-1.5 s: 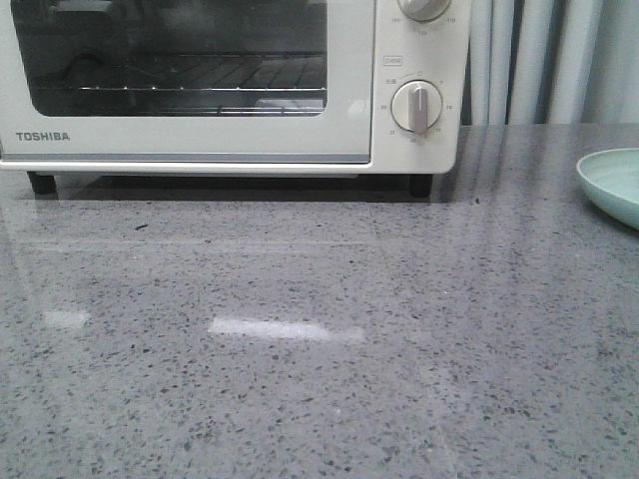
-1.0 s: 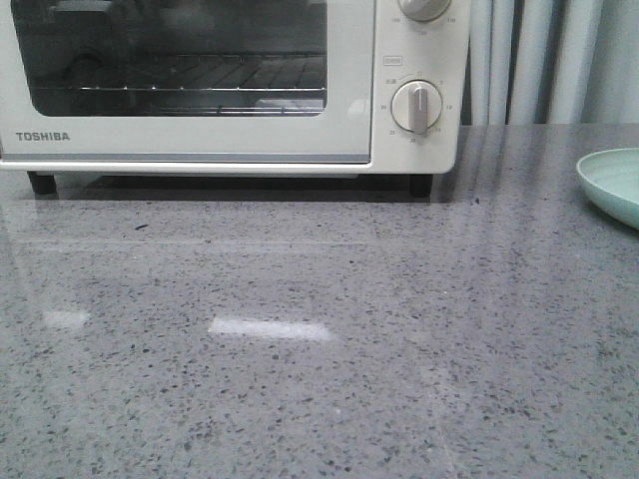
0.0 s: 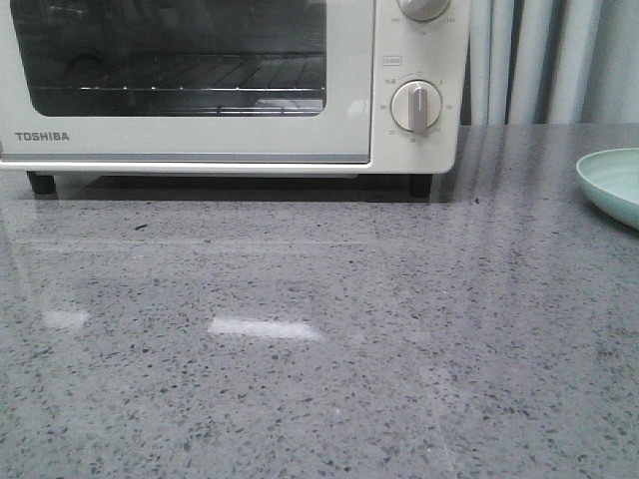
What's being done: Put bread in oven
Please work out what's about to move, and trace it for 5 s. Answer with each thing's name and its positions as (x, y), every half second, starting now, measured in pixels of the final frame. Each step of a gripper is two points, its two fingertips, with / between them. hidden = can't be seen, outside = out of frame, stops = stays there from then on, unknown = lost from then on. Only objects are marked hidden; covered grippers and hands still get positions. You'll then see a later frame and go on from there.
white oven door with glass window: (184, 72) (184, 72) (184, 72) (184, 72) (184, 72) (182, 74) (178, 108) (175, 185) (174, 216) stops

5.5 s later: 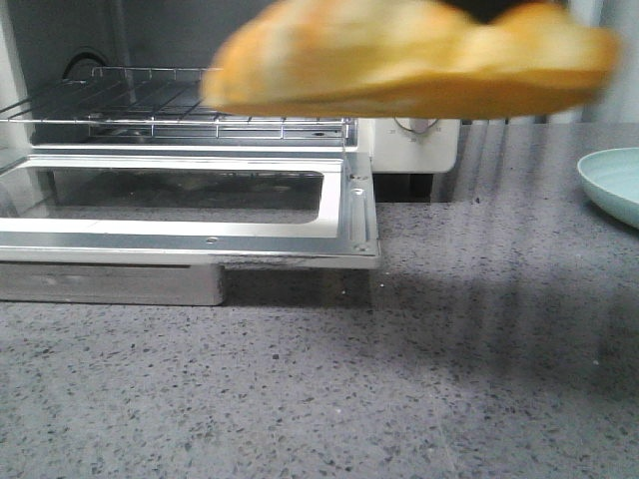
golden croissant: (404, 60) (214, 31) (253, 70) (262, 72) stops
black robot gripper: (484, 21)/(464, 20) (260, 24)/(256, 20) (272, 66)/(280, 52) (194, 93)/(236, 42) outside outside outside outside outside outside outside

